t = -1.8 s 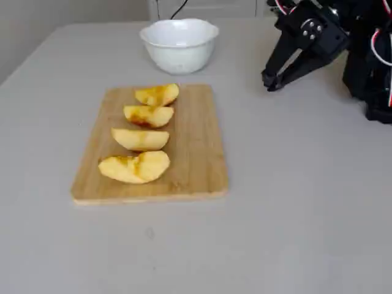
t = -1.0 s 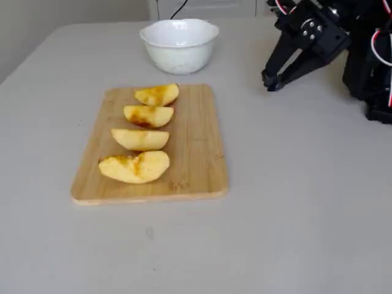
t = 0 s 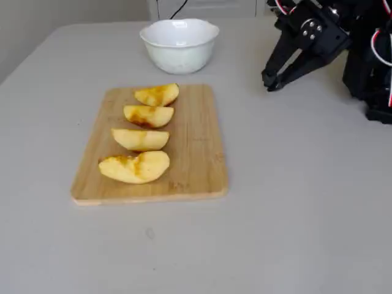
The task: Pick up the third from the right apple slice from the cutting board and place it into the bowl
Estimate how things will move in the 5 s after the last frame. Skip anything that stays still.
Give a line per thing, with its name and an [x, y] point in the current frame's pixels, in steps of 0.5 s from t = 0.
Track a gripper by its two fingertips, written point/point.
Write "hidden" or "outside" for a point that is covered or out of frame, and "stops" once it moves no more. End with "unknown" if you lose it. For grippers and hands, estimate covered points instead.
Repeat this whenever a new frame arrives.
pale apple slice: [140, 139] [140, 139] [140, 139] [140, 139] [140, 139] [145, 136] [149, 132] [146, 131] hidden hidden [171, 47]
black robot gripper: [266, 85]/[270, 90] [248, 58]/[263, 66] [172, 78]/[203, 73] [127, 120]/[166, 101] [128, 147]/[163, 124] [135, 149]/[160, 129] [136, 145]/[154, 127] [132, 143]/[151, 126] outside outside outside

